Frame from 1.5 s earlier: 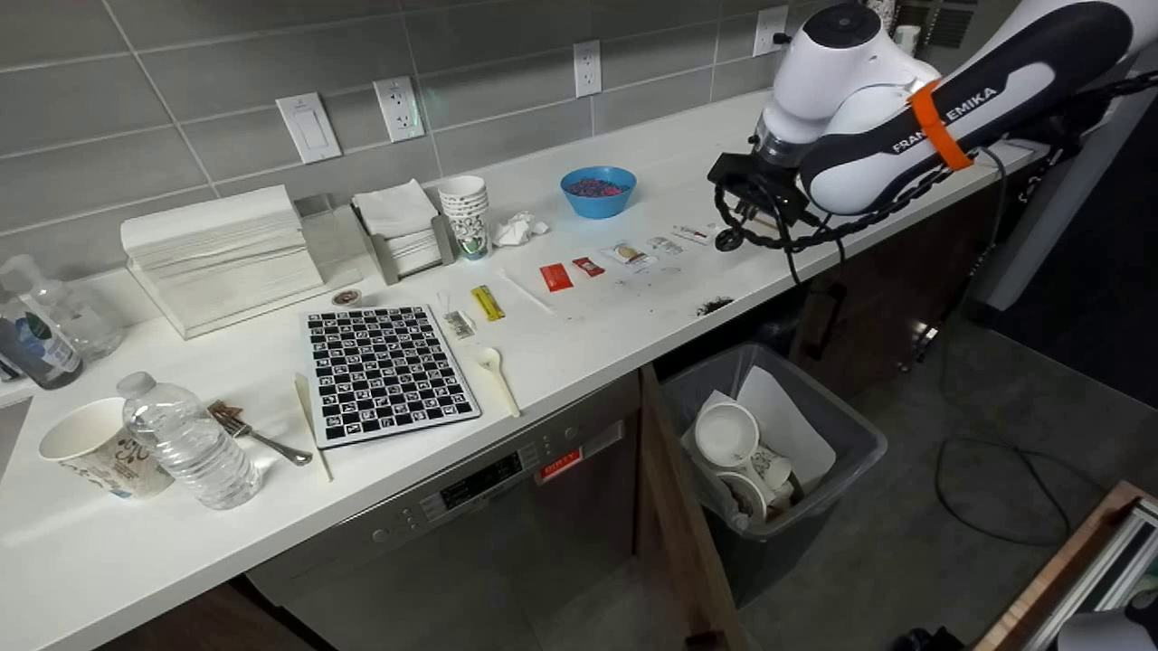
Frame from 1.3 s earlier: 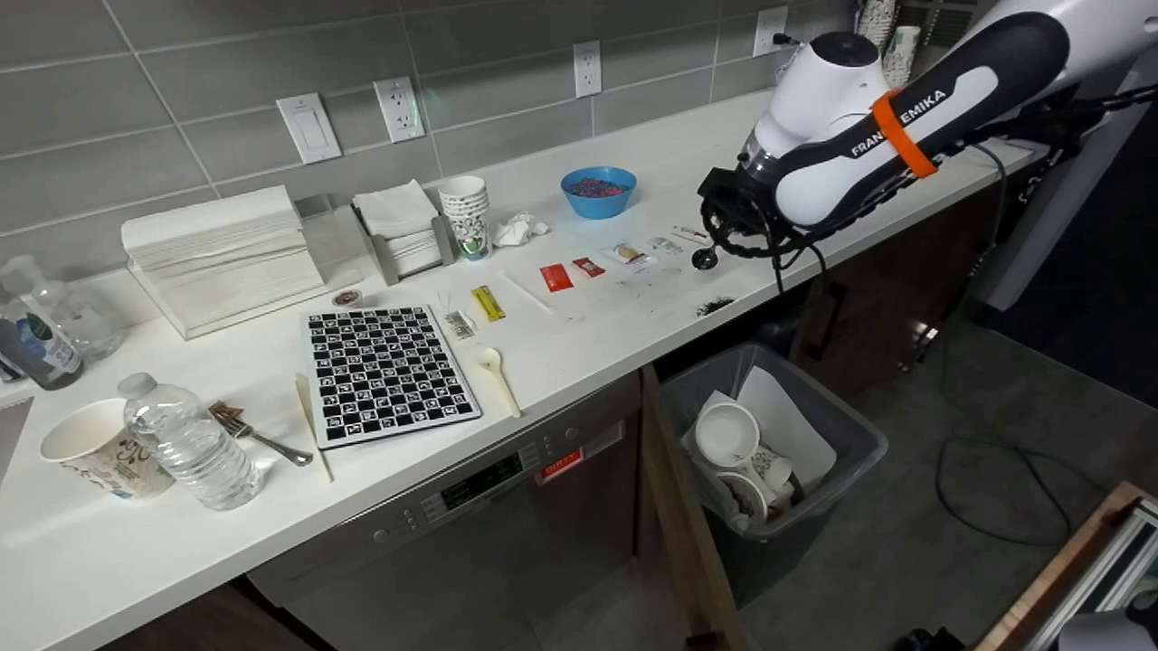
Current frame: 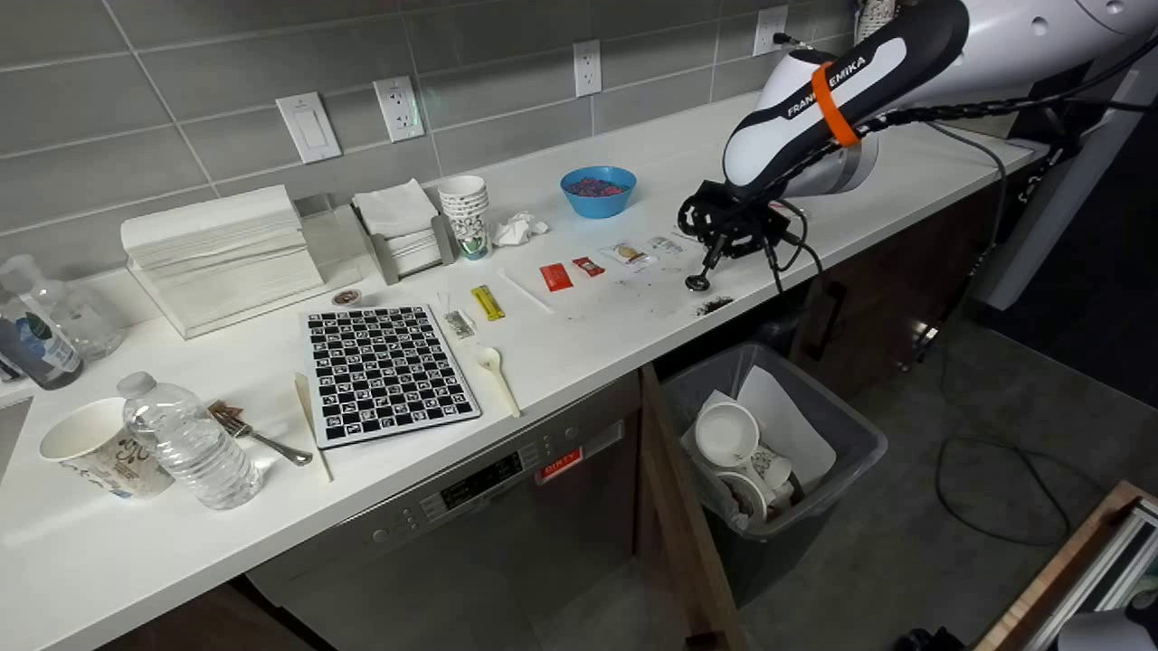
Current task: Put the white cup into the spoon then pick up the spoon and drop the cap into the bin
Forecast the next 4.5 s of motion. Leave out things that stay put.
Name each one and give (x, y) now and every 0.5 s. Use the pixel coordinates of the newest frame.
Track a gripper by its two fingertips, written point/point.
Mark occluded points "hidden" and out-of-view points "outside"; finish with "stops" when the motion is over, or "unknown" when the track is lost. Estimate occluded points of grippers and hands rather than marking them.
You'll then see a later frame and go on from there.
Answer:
gripper: (711, 265)/(707, 263) (705, 274)/(700, 272) (702, 281)/(697, 278) (701, 286)/(696, 284) (703, 288)/(690, 283) (717, 285)/(679, 270) (734, 260)/(688, 247) (742, 239)/(691, 227) (753, 233)/(698, 227) (754, 232)/(699, 227)

